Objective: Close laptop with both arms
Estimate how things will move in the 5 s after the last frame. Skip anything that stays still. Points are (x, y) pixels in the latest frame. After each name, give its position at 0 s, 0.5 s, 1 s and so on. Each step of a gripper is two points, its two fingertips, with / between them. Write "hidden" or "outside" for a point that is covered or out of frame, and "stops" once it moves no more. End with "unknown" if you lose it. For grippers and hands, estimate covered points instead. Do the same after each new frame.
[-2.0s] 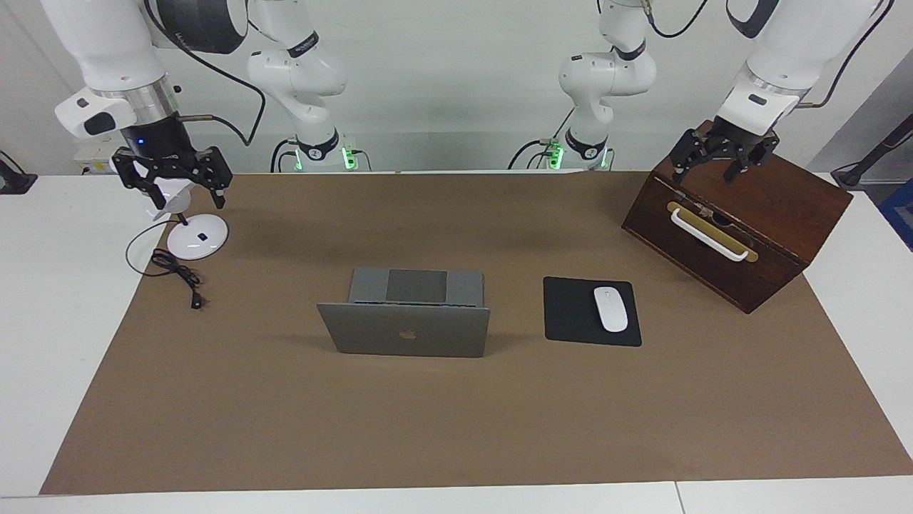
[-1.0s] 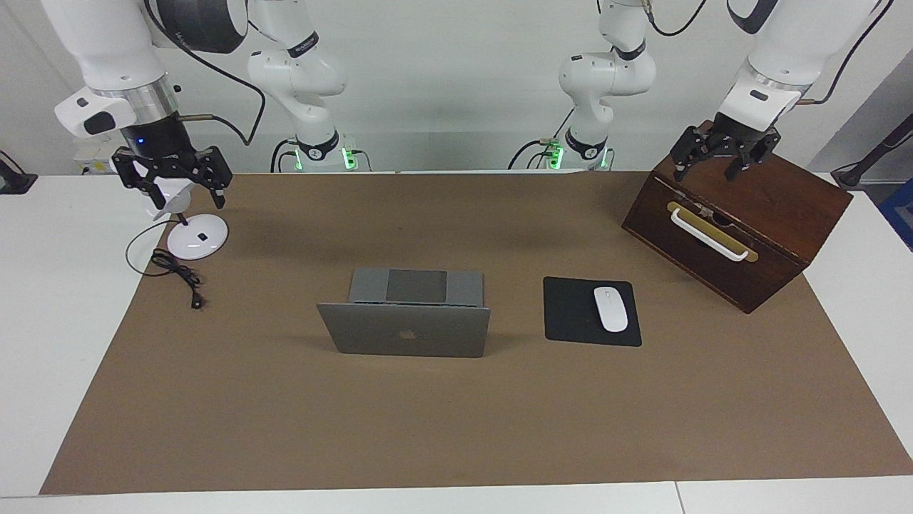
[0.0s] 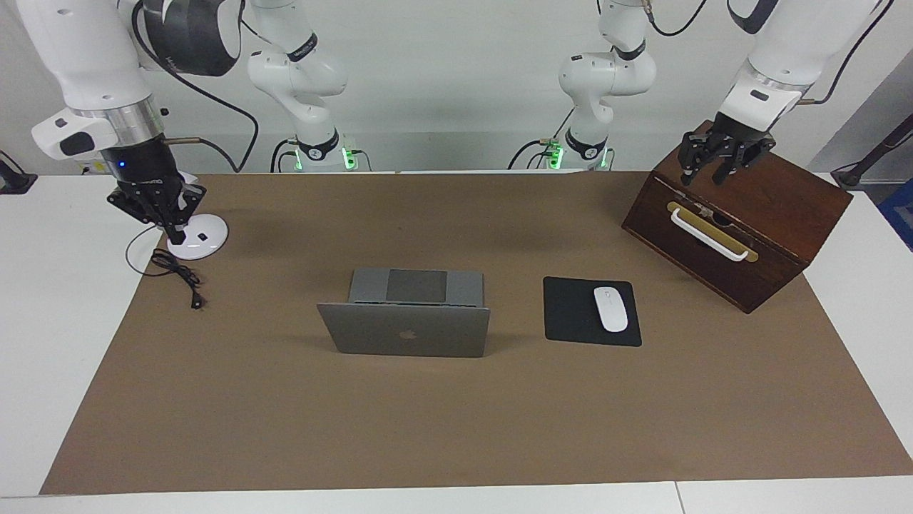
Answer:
robot's left gripper: (688, 179)/(718, 178) (702, 181)/(703, 181) (689, 197)/(690, 197) (630, 224)/(631, 224) (575, 233)/(575, 233) (532, 240)/(533, 240) (497, 259)/(497, 259) (490, 267)/(491, 267) (487, 281)/(487, 281) (478, 289)/(479, 289) (478, 292)/(479, 292)
robot's right gripper: (179, 242)/(179, 242) (183, 280)/(183, 280) (269, 320)/(270, 319) (340, 309)/(340, 309) (353, 326)/(353, 326) (388, 348)/(389, 348) (403, 343)/(403, 343) (400, 349)/(400, 349) (400, 346)/(401, 346) (401, 338)/(401, 338) (404, 328)/(404, 328)

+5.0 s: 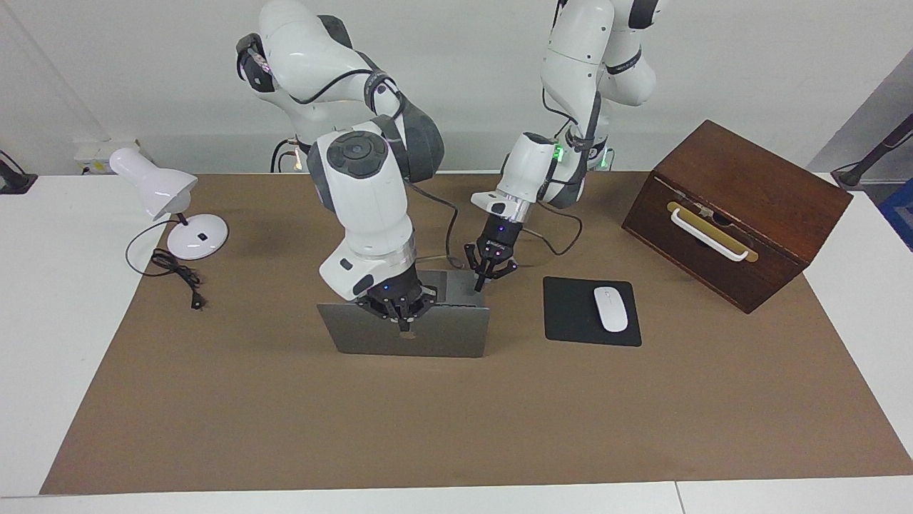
robot's right gripper: (405, 328)/(405, 328) (411, 316)/(411, 316) (410, 310)/(411, 310) (414, 308)/(415, 308) (412, 317)/(413, 317) (409, 323)/(410, 323) (402, 326)/(402, 326) (399, 311)/(399, 311) stops

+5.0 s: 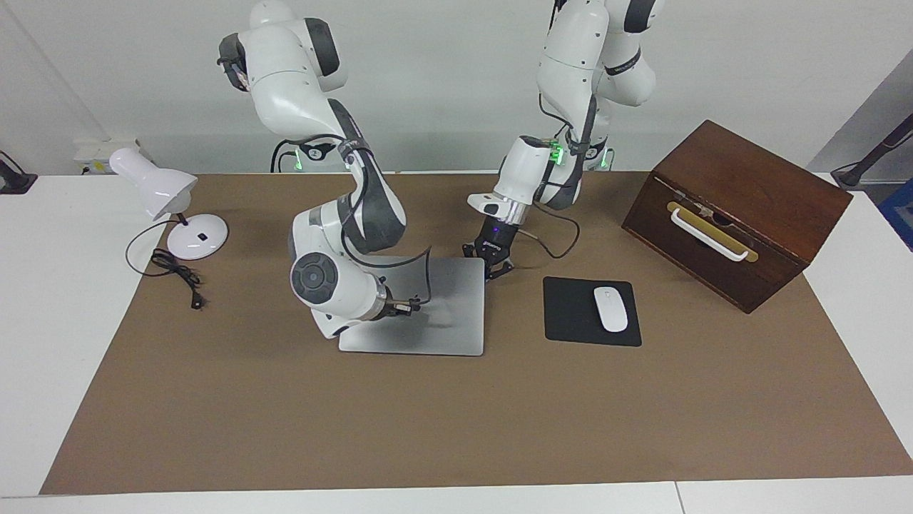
robot's left gripper: (476, 291)/(476, 292) (476, 291)/(476, 292) (476, 291)/(476, 292) (476, 291)/(476, 292) (476, 292)/(476, 292) (476, 287)/(476, 288) (477, 272)/(477, 272) (493, 238)/(493, 238) (534, 200)/(534, 200) (579, 182)/(580, 183) (628, 176)/(640, 178)
robot's right gripper: (395, 312)/(396, 312) (396, 309)/(396, 309) (377, 295)/(377, 295) (339, 286)/(340, 286) (239, 256)/(240, 256) (147, 195)/(179, 194) (153, 196)/(211, 196) (172, 197)/(226, 198) stops

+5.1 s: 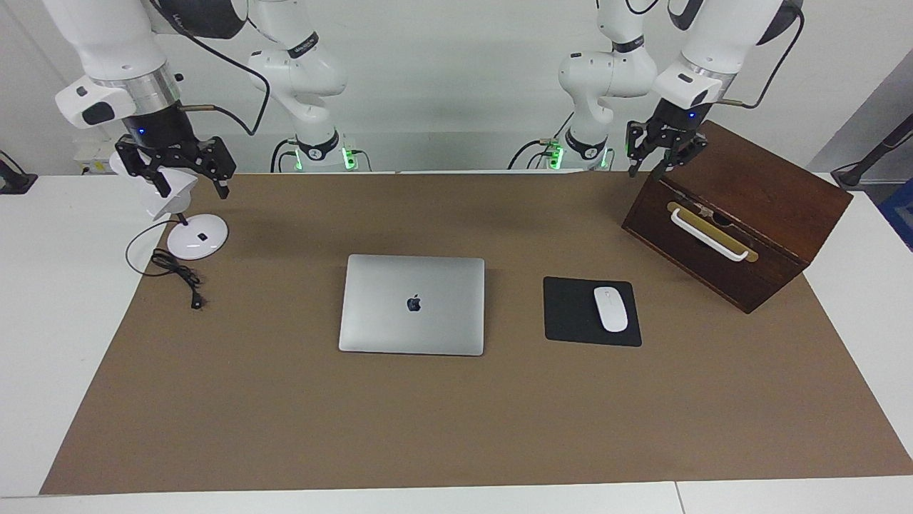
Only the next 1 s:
robot's left gripper: (635, 173)/(656, 176) (670, 160)/(715, 163) (706, 157)/(752, 158)

